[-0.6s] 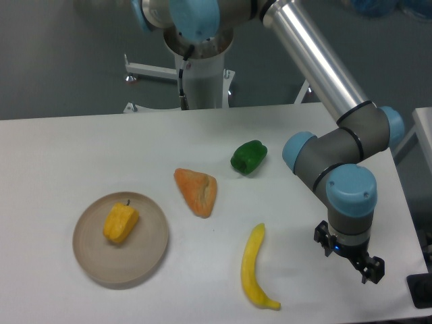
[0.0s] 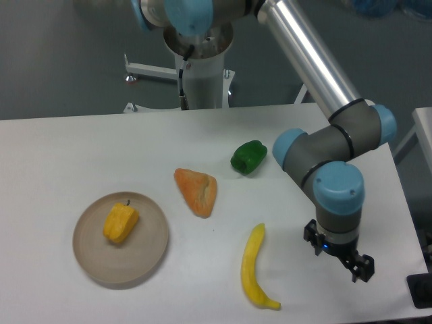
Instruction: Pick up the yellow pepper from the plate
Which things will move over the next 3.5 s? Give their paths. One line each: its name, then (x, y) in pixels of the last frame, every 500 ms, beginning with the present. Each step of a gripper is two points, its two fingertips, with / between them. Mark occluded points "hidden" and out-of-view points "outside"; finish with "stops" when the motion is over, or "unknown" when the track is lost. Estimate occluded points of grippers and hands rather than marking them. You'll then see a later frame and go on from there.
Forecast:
robot gripper: (317, 253)/(354, 280) (252, 237)/(291, 259) (188, 221)/(228, 237) (148, 213)/(187, 226) (126, 211)/(163, 224) (105, 208)/(140, 223) (105, 210)/(131, 222) (109, 212)/(128, 222)

